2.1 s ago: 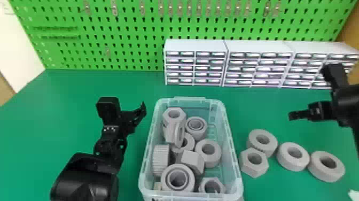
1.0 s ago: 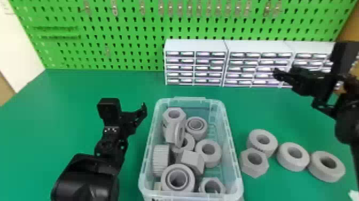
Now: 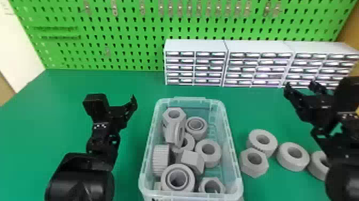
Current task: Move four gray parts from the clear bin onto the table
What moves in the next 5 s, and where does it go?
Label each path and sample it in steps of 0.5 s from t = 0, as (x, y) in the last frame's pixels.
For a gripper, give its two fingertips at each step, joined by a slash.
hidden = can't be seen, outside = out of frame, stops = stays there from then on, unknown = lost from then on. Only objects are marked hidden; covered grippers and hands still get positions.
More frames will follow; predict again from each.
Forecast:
robot's left gripper: (106, 97)/(134, 96) (100, 94)/(128, 91) (101, 95)/(129, 92) (103, 92)/(131, 89) (103, 91)/(131, 89) (101, 90)/(130, 88) (101, 91)/(129, 88) (100, 91)/(128, 89) stops

